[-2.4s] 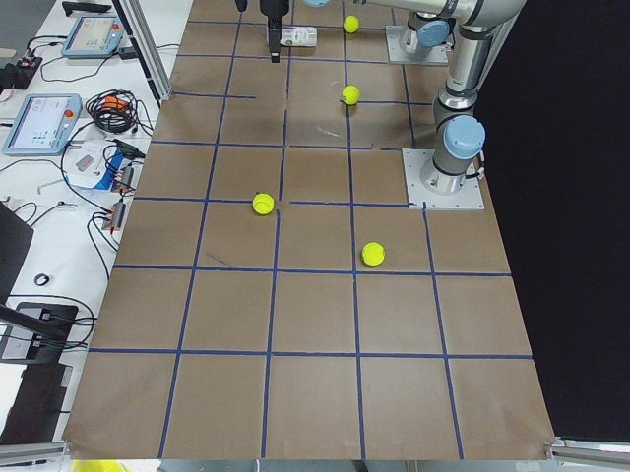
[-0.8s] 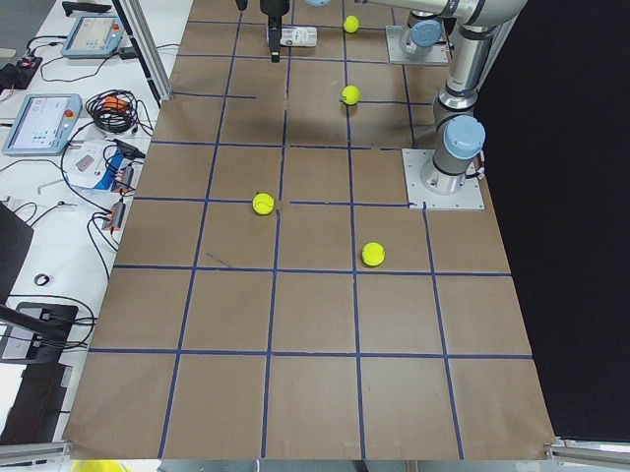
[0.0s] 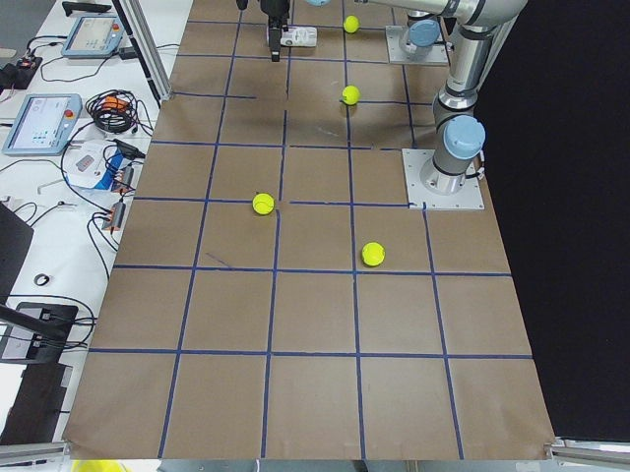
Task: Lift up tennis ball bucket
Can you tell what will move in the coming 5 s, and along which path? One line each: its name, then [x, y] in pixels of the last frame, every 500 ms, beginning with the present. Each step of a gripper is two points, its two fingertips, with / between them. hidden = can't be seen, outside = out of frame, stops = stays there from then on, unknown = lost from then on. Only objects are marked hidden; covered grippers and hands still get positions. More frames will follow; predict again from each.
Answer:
white tennis ball can: [292, 36] [292, 36] [292, 37] [280, 30] [258, 29] [251, 40] [252, 56] [253, 73] [254, 87] stops
robot's left gripper: [276, 61]/[276, 41] [276, 61]/[276, 42] [276, 61]/[276, 42] [276, 61]/[276, 42] [276, 61]/[276, 42] [276, 61]/[276, 42] [276, 62]/[277, 42] [277, 63]/[277, 43] [274, 68]/[273, 47] [263, 91]/[259, 66] [260, 89]/[252, 63]
robot's right gripper: [288, 28]/[289, 15] [290, 39]/[291, 26] [291, 42]/[292, 31] [281, 33]/[281, 25] [263, 32]/[256, 23] [254, 56]/[240, 49] [255, 76]/[239, 73] [260, 85]/[244, 82] [264, 87]/[244, 84] [255, 70]/[233, 63] [245, 26]/[227, 11]

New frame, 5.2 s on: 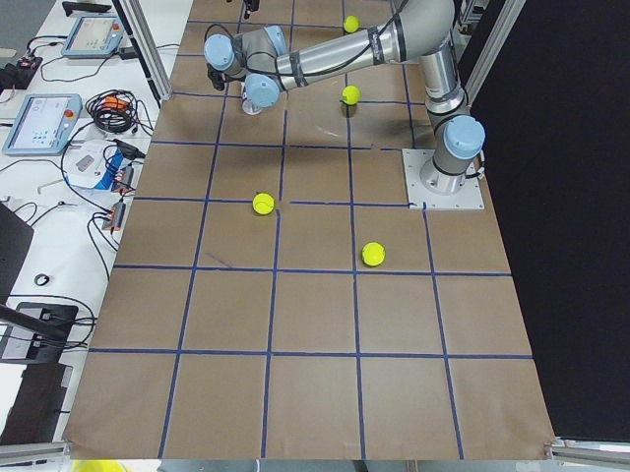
white tennis ball can: [253, 92] [253, 92] [253, 92] [253, 92] [251, 86] [248, 83] [240, 90] [236, 98] [234, 101] [231, 101] [228, 100]
robot's left gripper: [257, 89]/[250, 63] [251, 100]/[246, 75] [256, 105]/[252, 81] [256, 100]/[253, 86] [250, 76]/[250, 74] [244, 64]/[244, 63] [241, 68]/[241, 67] [241, 78]/[242, 78] [240, 81]/[244, 71] [235, 68]/[242, 52] [244, 55]/[249, 37]
robot's right gripper: [248, 13]/outside outside outside outside outside outside stops

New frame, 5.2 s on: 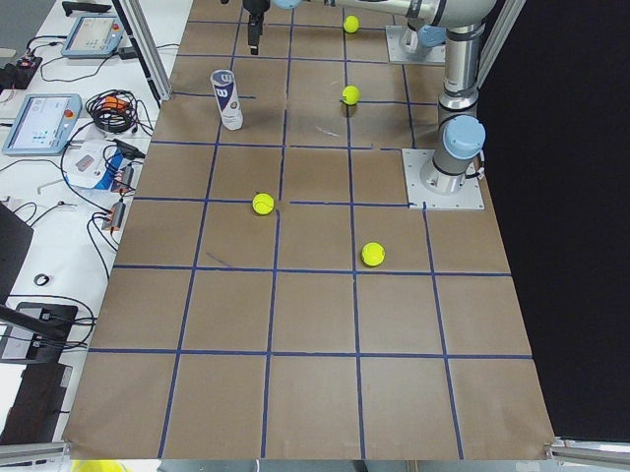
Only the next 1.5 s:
robot's left gripper: [256, 54]/[260, 35] [283, 66]/[283, 46] [291, 72]/[290, 51] [290, 72]/[290, 51]

